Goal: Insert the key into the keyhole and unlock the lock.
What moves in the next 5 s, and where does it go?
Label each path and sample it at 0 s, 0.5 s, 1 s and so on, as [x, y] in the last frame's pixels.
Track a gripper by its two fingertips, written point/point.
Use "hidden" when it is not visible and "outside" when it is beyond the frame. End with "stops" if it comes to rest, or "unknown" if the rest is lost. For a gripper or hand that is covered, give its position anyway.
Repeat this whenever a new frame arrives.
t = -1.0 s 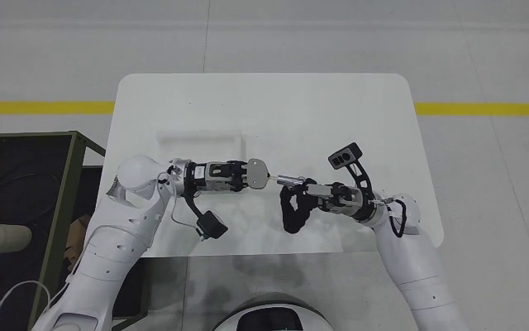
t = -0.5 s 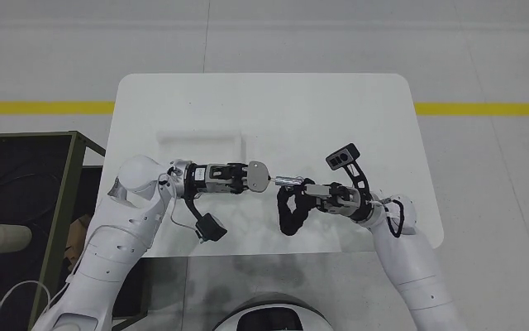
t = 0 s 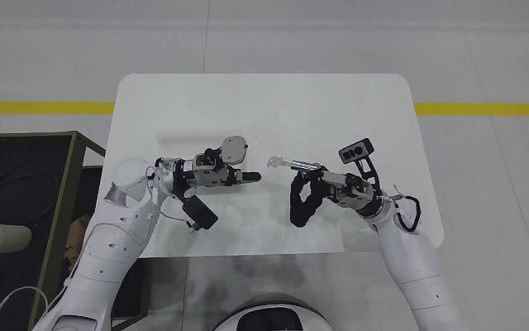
black fabric-covered chain lock: [308, 193] [305, 196] [307, 199] [307, 202] [306, 199] [301, 201] [296, 203] [297, 202] [298, 200] [298, 188] [302, 165]
small silver key: [279, 163] [278, 167] [277, 170] [278, 170] [275, 170] [272, 173] [268, 176] [270, 177] [273, 173] [274, 150] [282, 119]
robot's left gripper: [242, 146]/[259, 179] [219, 108]/[246, 175] [207, 75]/[223, 149] [243, 95]/[241, 127] [252, 153]/[214, 138] [266, 170]/[248, 160] [264, 173]/[264, 173] [271, 175]/[270, 175] [277, 170]/[277, 171] [230, 105]/[236, 129] [199, 89]/[203, 113]
robot's right gripper: [319, 176]/[318, 177] [316, 182]/[315, 182] [316, 185]/[315, 185] [319, 187]/[318, 187] [317, 184]/[316, 184] [309, 189]/[309, 189] [306, 187]/[306, 188] [308, 186]/[307, 186] [313, 183]/[312, 183] [307, 165]/[307, 166] [308, 107]/[308, 107]

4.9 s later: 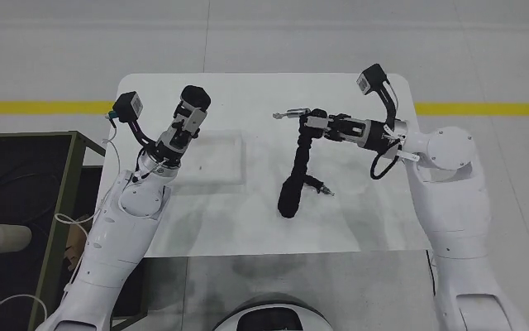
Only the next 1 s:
small silver key: [280, 116] [287, 134] [294, 151]
robot's right gripper: [305, 123]/[305, 123] [300, 128]/[300, 128] [306, 131]/[319, 137]

